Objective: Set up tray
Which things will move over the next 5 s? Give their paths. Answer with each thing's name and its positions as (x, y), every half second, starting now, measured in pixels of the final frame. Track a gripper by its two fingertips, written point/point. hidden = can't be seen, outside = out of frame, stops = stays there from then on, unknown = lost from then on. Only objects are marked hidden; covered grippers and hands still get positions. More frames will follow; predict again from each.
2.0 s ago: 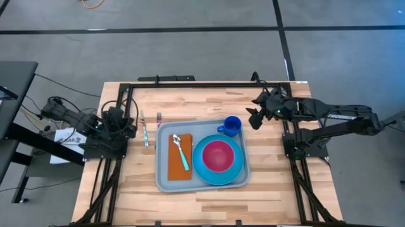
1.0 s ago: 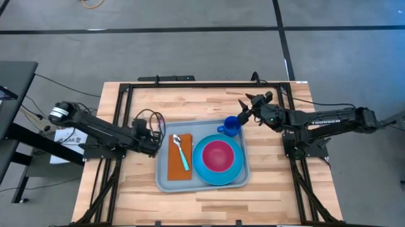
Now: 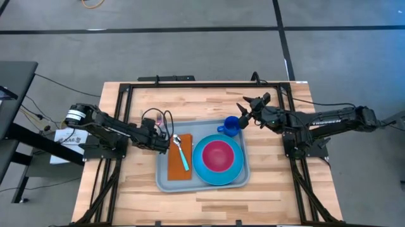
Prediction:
silver knife: (144, 129) (144, 129) (144, 129) (147, 129) (150, 130) (153, 131) (168, 146) (179, 156) (182, 157) (185, 158) (187, 158)
robot's left gripper: (149, 128)/(150, 128) (151, 129)/(151, 129) (144, 128)/(149, 129) (140, 132)/(146, 131) (144, 131)/(145, 131) (152, 130)/(153, 130) (176, 142)/(177, 142) (174, 153)/(175, 153) (181, 155)/(181, 155) (187, 158)/(188, 158) (186, 160)/(190, 160)

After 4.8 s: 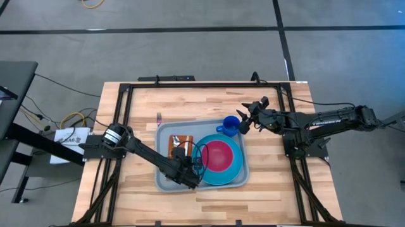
spoon with mint handle: (180, 154) (179, 155) (179, 155) (179, 155) (178, 155) (177, 156) (175, 158) (173, 159) stops
robot's left gripper: (185, 158)/(188, 158) (184, 157)/(188, 157) (181, 159)/(186, 159) (180, 159)/(184, 159) (178, 162)/(182, 161) (176, 163)/(178, 163) (173, 164)/(176, 164) (170, 166)/(174, 166) (168, 166)/(171, 167) stops

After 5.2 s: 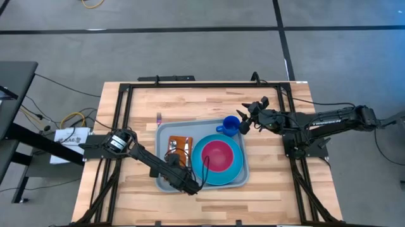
robot's left gripper: (167, 168)/(171, 169) (168, 169)/(172, 169) (167, 167)/(171, 168) (172, 137)/(176, 138) (167, 108)/(171, 109) (145, 113)/(150, 114) (155, 124)/(159, 124) (154, 124)/(158, 125) (148, 130)/(152, 130) (157, 130)/(160, 130) (156, 128)/(159, 128)
robot's right gripper: (237, 110)/(241, 105) (237, 110)/(241, 105) (237, 110)/(241, 105) (236, 110)/(241, 105) (238, 111)/(243, 106) (243, 115)/(248, 110) stops

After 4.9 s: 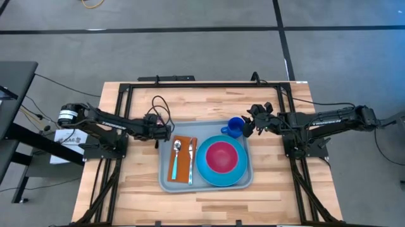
iridescent fork: (158, 131) (158, 131) (156, 130) (162, 131) (170, 142) (178, 153) (183, 160) (183, 160) (183, 161) (183, 161) hidden
robot's left gripper: (156, 128)/(160, 128) (156, 127)/(159, 127) (156, 126)/(156, 126) (164, 124)/(164, 124) (183, 142)/(183, 142) (187, 156)/(187, 156) (182, 155)/(182, 155) (183, 157)/(183, 157) (182, 156)/(184, 156) (182, 157)/(184, 157) (183, 145)/(184, 146)

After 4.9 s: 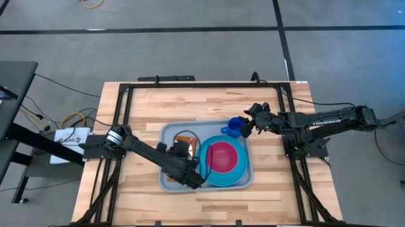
robot's left gripper: (178, 148)/(180, 149) (175, 122)/(176, 124) (139, 109)/(141, 111) (155, 130)/(155, 132) (152, 135)/(152, 137) (155, 135)/(155, 137) stops
robot's right gripper: (239, 117)/(243, 112) (238, 116)/(243, 111) (242, 122)/(245, 115) (259, 128)/(259, 120) (258, 131)/(257, 123) (254, 131)/(254, 125) stops

